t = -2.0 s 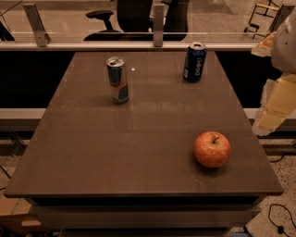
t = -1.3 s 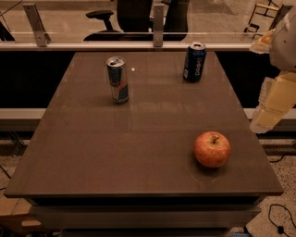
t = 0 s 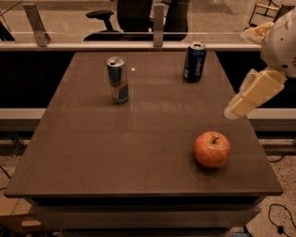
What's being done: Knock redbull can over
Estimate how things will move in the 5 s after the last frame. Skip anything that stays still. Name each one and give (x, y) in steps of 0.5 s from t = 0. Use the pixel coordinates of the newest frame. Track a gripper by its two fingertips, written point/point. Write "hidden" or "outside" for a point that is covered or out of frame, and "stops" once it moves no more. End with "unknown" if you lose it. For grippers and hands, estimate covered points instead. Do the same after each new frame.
robot gripper: (229, 115)/(242, 36) (216, 106)/(238, 33) (200, 99)/(225, 33) (188, 100)/(208, 41) (177, 102)/(191, 46) (163, 107)/(174, 53) (154, 113)/(162, 57) (153, 112)/(165, 58) (146, 109)/(162, 53) (139, 106)/(158, 50) (132, 102)/(149, 49)

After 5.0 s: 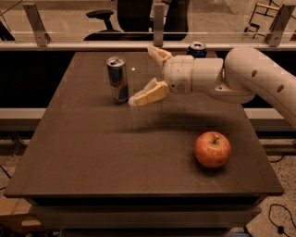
Red Bull can: (118, 80) (118, 80) (118, 80) (118, 80) (118, 80) (117, 80) (116, 81) (115, 81) (116, 79) (126, 73) (136, 67)
robot gripper: (132, 102)/(149, 49) (125, 100)/(142, 50) (118, 99)/(134, 50) (111, 97)/(126, 50) (105, 89)/(116, 54) (102, 80)/(108, 60) (102, 77)/(106, 62) (101, 76)/(106, 62) (102, 75)/(107, 61) (111, 69)/(116, 54) (121, 62)/(125, 47)

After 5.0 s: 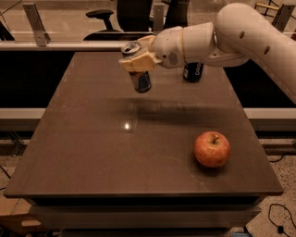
Red Bull can: (136, 67) (146, 61) (152, 61) (156, 64) (159, 68) (161, 71) (165, 77) (165, 81) (165, 85) (158, 86) (152, 88)
robot gripper: (121, 62)/(125, 47) (129, 56)/(133, 43) (134, 57)/(137, 44) (137, 61)/(140, 47) (139, 66)/(142, 52) (142, 71)/(144, 56) (146, 77)/(148, 62) (146, 81)/(149, 66) (147, 85)/(149, 70) (140, 87)/(143, 73) (133, 90)/(136, 75)

